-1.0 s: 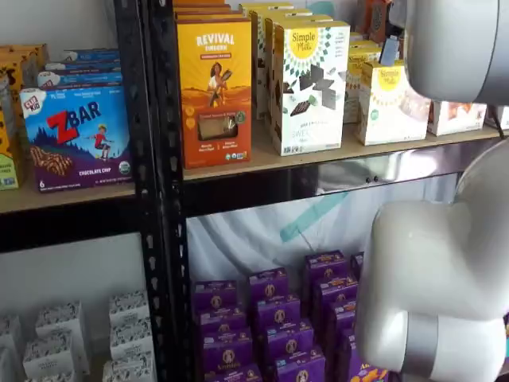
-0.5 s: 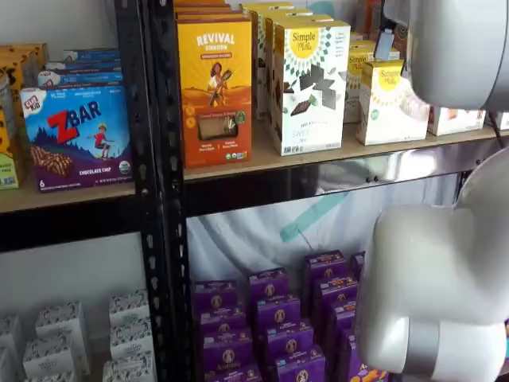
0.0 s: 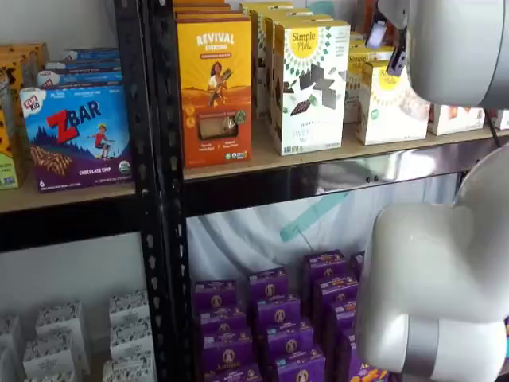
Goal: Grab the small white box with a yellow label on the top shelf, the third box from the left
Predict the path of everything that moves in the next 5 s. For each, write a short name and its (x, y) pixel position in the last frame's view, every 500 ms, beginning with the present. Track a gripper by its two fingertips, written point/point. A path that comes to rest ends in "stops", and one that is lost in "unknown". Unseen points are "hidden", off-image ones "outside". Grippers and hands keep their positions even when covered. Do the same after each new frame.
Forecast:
small white box with yellow label: (394, 103) (394, 103) (394, 103) (394, 103) (394, 103) (394, 103) (394, 103) (395, 102) (396, 102) (401, 105) (411, 111)
robot gripper: (373, 46)/(393, 75) (370, 61)/(391, 86) (373, 67)/(394, 93) (375, 72)/(396, 97) (376, 76)/(393, 100) (378, 79)/(393, 100) (379, 80)/(393, 100) (381, 85)/(391, 100) (382, 87)/(390, 99) (387, 88)/(396, 101) (395, 92)/(405, 106)

